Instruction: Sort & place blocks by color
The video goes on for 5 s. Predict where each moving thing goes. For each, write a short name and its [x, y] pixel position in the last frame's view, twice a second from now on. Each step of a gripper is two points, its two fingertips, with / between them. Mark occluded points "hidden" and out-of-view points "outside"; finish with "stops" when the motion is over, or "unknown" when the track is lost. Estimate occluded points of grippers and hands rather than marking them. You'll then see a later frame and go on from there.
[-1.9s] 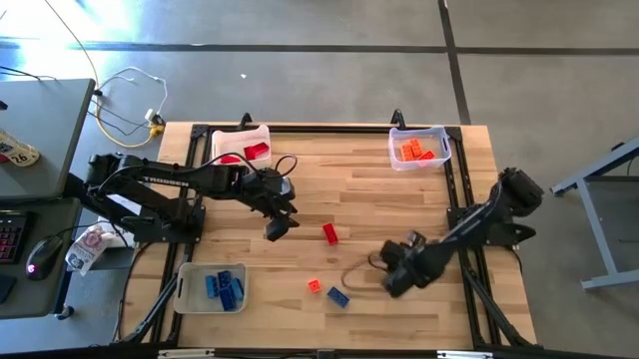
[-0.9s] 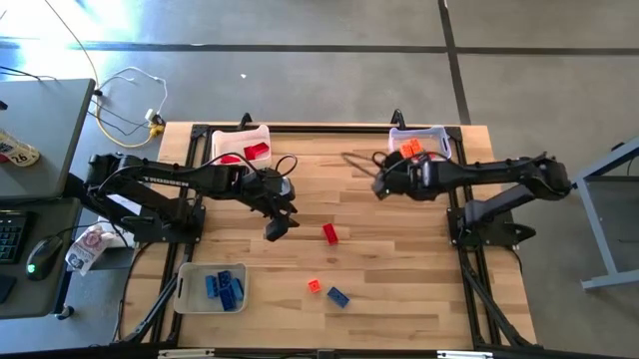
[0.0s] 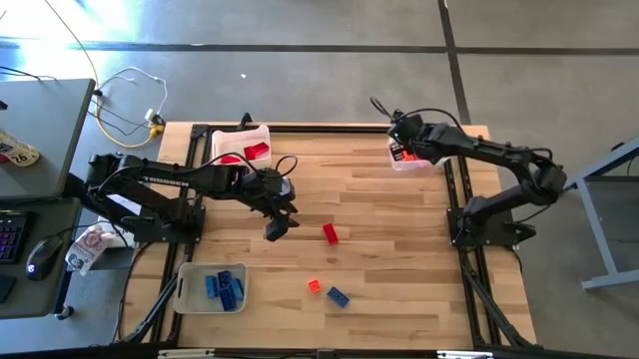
robot's left gripper: [297, 213]/[299, 225] [297, 216]/[298, 228] [296, 232]/[296, 246] [288, 249]/[287, 265] [276, 241]/[277, 256] [266, 236]/[269, 251] [262, 234]/[265, 249] [259, 230]/[262, 245] [262, 222]/[266, 236] stops
robot's right gripper: [413, 140]/[420, 138] [407, 148]/[415, 145] [408, 148]/[418, 145] [405, 146]/[418, 142] [390, 150]/[402, 145] [363, 180]/[373, 172] [338, 207]/[345, 196] [331, 212]/[336, 200] [330, 222]/[339, 211] [328, 234]/[338, 224] [327, 236]/[339, 227]

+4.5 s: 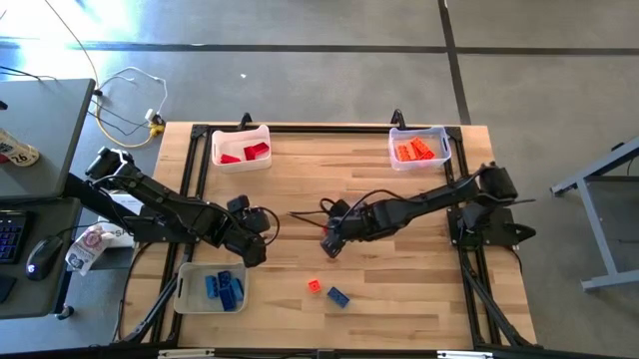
red block: [330, 233] [330, 233] hidden hidden hidden [312, 243] [305, 247] [304, 244] [300, 239] [300, 237] [297, 230]
robot's left gripper: [262, 222]/[266, 236] [262, 222]/[267, 236] [263, 222]/[267, 236] [264, 223]/[269, 236] [264, 223]/[269, 237] [282, 230]/[287, 243] [293, 235]/[298, 247] [295, 233]/[301, 243] [298, 231]/[304, 243] [301, 233]/[303, 238] [299, 231]/[301, 236]
robot's right gripper: [328, 234]/[338, 224] [327, 236]/[339, 227] [326, 240]/[337, 231] [327, 242]/[338, 233] [330, 243]/[335, 238] [312, 254]/[315, 247] [305, 256]/[306, 248] [307, 248]/[309, 240] [301, 243]/[303, 235] stops

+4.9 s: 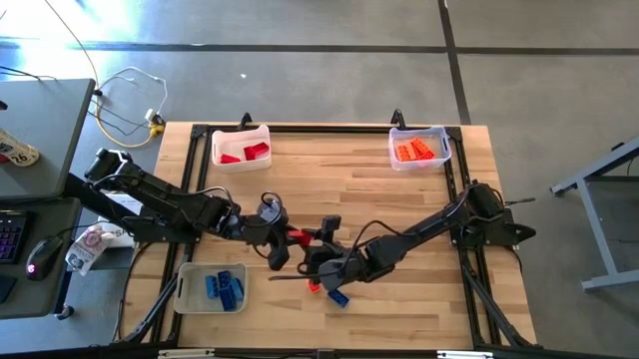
red block: [300, 236] [285, 206] [270, 169] hidden [254, 147] stops
robot's left gripper: [300, 232]/[302, 237] [285, 205]/[288, 210] [269, 170]/[273, 174] [253, 151]/[257, 154] [244, 148]/[248, 150] [241, 147]/[249, 151] [244, 152]/[254, 157] [252, 159]/[261, 164] [256, 165]/[264, 171] stops
robot's right gripper: [301, 243]/[303, 233] [302, 251]/[306, 235] [307, 271]/[309, 254] [311, 275]/[313, 258] [319, 287]/[322, 271] [333, 300]/[336, 283] [337, 301]/[341, 284] [337, 301]/[343, 285] [333, 302]/[340, 288] [334, 304]/[341, 290] [338, 302]/[343, 294]

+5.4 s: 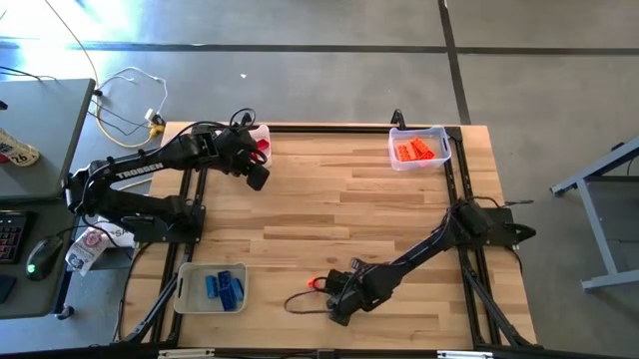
blue block: hidden hidden [312, 243] [301, 228] [294, 218] [293, 216] [291, 221] [280, 238] [268, 253] hidden hidden
robot's left gripper: [257, 167]/[265, 173] [260, 174]/[268, 179] [269, 187]/[275, 192] [283, 199]/[288, 205] [288, 210]/[293, 217] [293, 211]/[297, 216] [293, 214]/[295, 218] [280, 226]/[281, 230] [257, 263]/[258, 267] [224, 276]/[225, 281] [219, 280]/[221, 285]
robot's right gripper: [336, 295]/[339, 288] [325, 273]/[328, 266] [314, 248]/[316, 241] [301, 231]/[303, 224] [293, 219]/[295, 212] [293, 219]/[295, 212] [292, 223]/[295, 212] [293, 254]/[295, 237] [302, 284]/[300, 267] [307, 288]/[302, 272] [313, 294]/[307, 279]

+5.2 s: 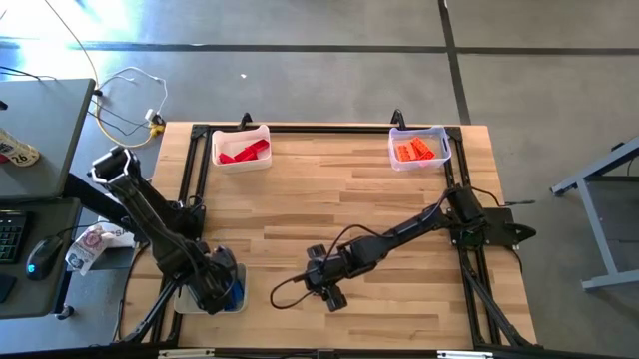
robot's left gripper: [218, 281]/[221, 286] [213, 282]/[217, 292] [212, 279]/[216, 289] [226, 258]/[229, 268] [234, 244]/[237, 254] [235, 241]/[238, 252] [238, 235]/[242, 246] [248, 222]/[252, 232] [267, 226]/[267, 238] stops
robot's right gripper: [315, 295]/[309, 280] [316, 294]/[311, 279] [317, 297]/[311, 282] [317, 298]/[312, 283] [317, 294]/[312, 279] [317, 290]/[315, 283] [322, 271]/[320, 264] [337, 231]/[337, 224] [360, 191]/[361, 184] [381, 157]/[385, 150] [398, 141]/[404, 137]

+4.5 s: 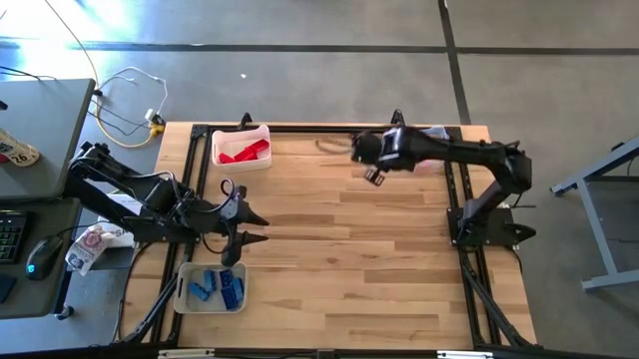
robot's left gripper: [269, 225]/[269, 238] [269, 225]/[269, 238] [269, 225]/[269, 238] [269, 225]/[269, 238] [269, 225]/[268, 237] [261, 223]/[259, 235] [253, 221]/[251, 232] stops
robot's right gripper: [381, 157]/[385, 150] [398, 141]/[404, 137] [402, 146]/[407, 143] [404, 145]/[417, 138] [406, 152]/[418, 143] [382, 148]/[393, 137] [360, 185]/[367, 169] [369, 213]/[376, 198] [387, 214]/[389, 200] [395, 218]/[395, 204] [395, 222]/[395, 208]

